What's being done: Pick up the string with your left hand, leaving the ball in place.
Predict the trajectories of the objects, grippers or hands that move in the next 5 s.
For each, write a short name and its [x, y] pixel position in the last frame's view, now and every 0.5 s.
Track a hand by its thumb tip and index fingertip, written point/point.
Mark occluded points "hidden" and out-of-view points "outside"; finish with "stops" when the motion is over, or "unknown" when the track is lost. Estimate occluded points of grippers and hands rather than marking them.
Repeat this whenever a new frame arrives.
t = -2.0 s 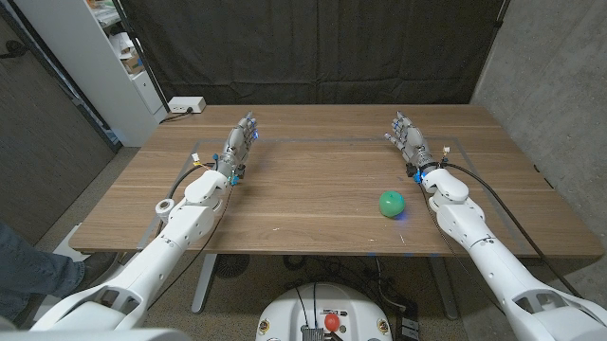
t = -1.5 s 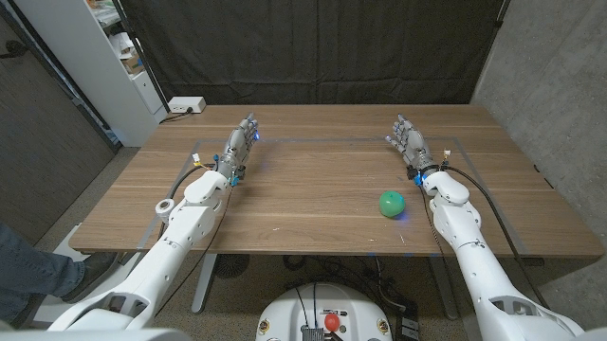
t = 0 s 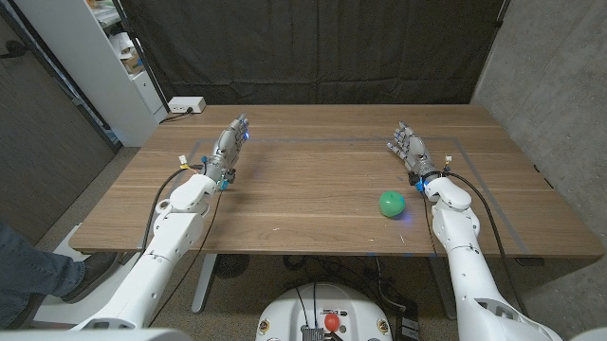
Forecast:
left robot hand: [238, 121]/[244, 115] [231, 119]/[237, 113] [226, 118]/[232, 110] [219, 117]/[225, 110] [212, 117]/[218, 109] [204, 115]/[210, 107] [199, 115]/[206, 107] [195, 117]/[203, 108] [190, 119]/[196, 111] [184, 122]/[190, 113] [177, 125]/[184, 116]

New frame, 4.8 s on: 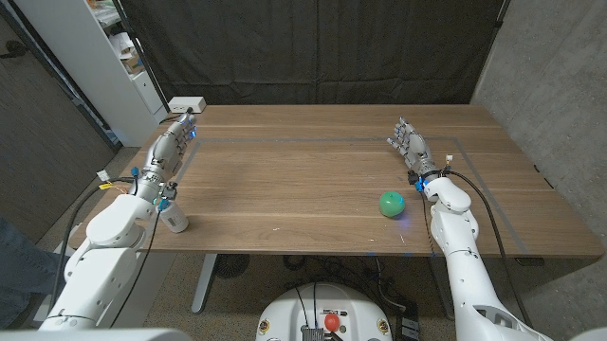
left robot hand: [180, 123]/[187, 115] [173, 127]/[180, 118] [166, 131]/[172, 121] [154, 135]/[161, 125] [143, 140]/[150, 131] [135, 146]/[143, 137] [129, 151]/[136, 142] [126, 158]/[134, 149] [124, 166]/[132, 156] [124, 176]/[130, 165] [131, 175]/[126, 170]
right robot hand: [408, 126]/[401, 118] [407, 126]/[400, 118] [406, 126]/[399, 118] [404, 126]/[397, 118] [402, 125]/[395, 117] [399, 124]/[392, 117] [397, 124]/[391, 116] [397, 123]/[390, 116] [396, 123]/[389, 116] stops

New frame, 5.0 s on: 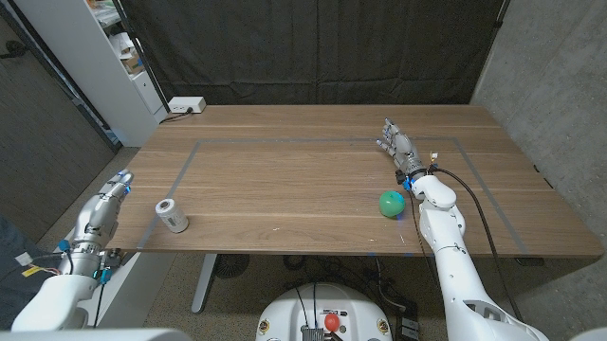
left robot hand: [131, 175]/[126, 170] [138, 179]/[125, 173] [148, 183]/[128, 175] [158, 186]/[136, 178] [167, 191]/[143, 182] [175, 195]/[151, 187] [181, 198]/[156, 190] [183, 199]/[158, 191] [184, 201]/[159, 192] [187, 202]/[163, 193] [190, 203]/[171, 192]
right robot hand: [394, 126]/[386, 118] [393, 129]/[386, 121] [393, 130]/[386, 122] [394, 131]/[387, 123] [396, 132]/[389, 125] [398, 134]/[391, 127] [400, 136]/[392, 129] stops

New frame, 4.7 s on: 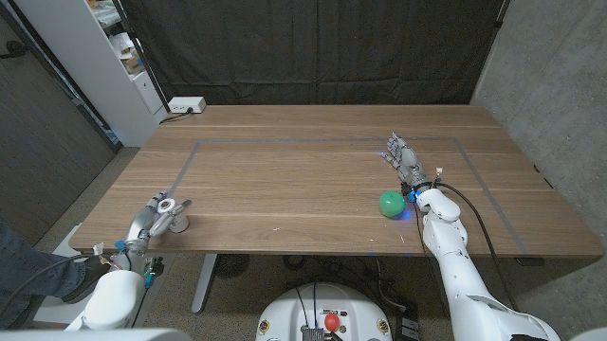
white spool of string: [174, 216] [176, 215] [176, 215] [176, 217] [176, 216] [176, 212] [177, 208] [178, 204] [179, 200] [180, 196] [182, 190]
left robot hand: [190, 202]/[166, 192] [190, 203]/[175, 191] [187, 207]/[180, 192] [185, 209]/[183, 194] [185, 208]/[183, 193] [186, 203]/[185, 189] [189, 199]/[186, 185] [191, 195]/[188, 181] [192, 190]/[190, 177] [194, 186]/[192, 173] [196, 181]/[195, 168]
right robot hand: [399, 139]/[393, 132] [402, 139]/[396, 132] [406, 141]/[399, 133] [407, 142]/[400, 134] [408, 139]/[401, 131] [409, 135]/[403, 127] [412, 130]/[405, 123] [413, 128]/[406, 120] [414, 126]/[407, 119] stops

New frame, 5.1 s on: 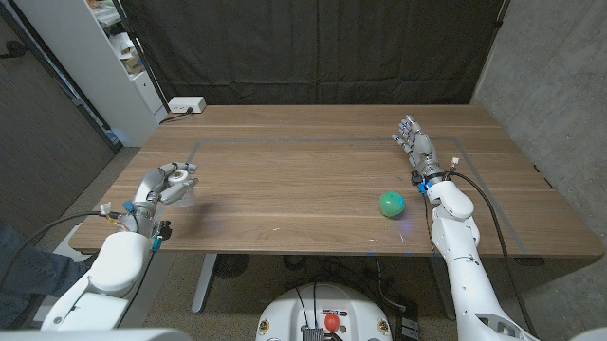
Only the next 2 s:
white spool of string: [182, 189] [184, 183] [188, 176] [188, 171] [188, 166]
left robot hand: [196, 180]/[195, 167] [199, 175]/[198, 161] [204, 168]/[203, 153] [204, 163]/[204, 148] [204, 158]/[205, 143]

